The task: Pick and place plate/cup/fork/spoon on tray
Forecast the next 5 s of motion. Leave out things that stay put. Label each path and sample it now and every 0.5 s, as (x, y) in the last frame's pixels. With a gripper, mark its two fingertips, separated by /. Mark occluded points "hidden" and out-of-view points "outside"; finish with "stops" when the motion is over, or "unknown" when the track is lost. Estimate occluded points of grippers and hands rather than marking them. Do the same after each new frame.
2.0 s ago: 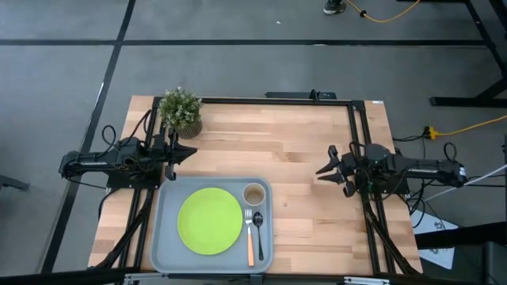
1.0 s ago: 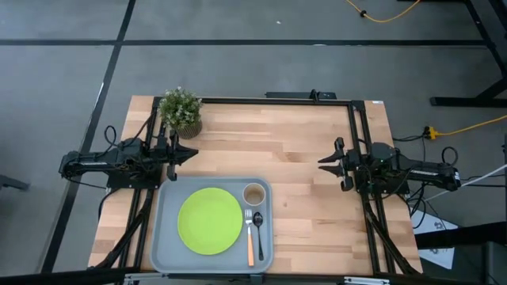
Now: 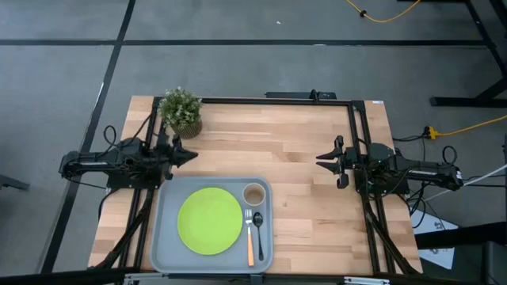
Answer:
robot's left gripper: (198, 154)/(198, 154) (203, 186)/(203, 186) (199, 217)/(199, 217) (201, 218)/(201, 218) (196, 221)/(196, 221) (189, 224)/(189, 224) (193, 226)/(193, 226) (186, 231)/(186, 231) (170, 217)/(169, 218) (189, 192)/(189, 192) (196, 181)/(195, 182)

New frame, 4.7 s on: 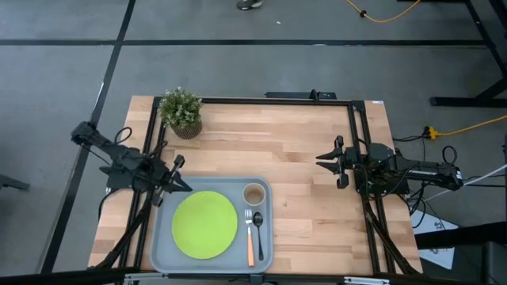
robot's left gripper: (192, 190)/(192, 190) (196, 176)/(196, 177) (198, 177)/(198, 178) (202, 166)/(202, 167) stops

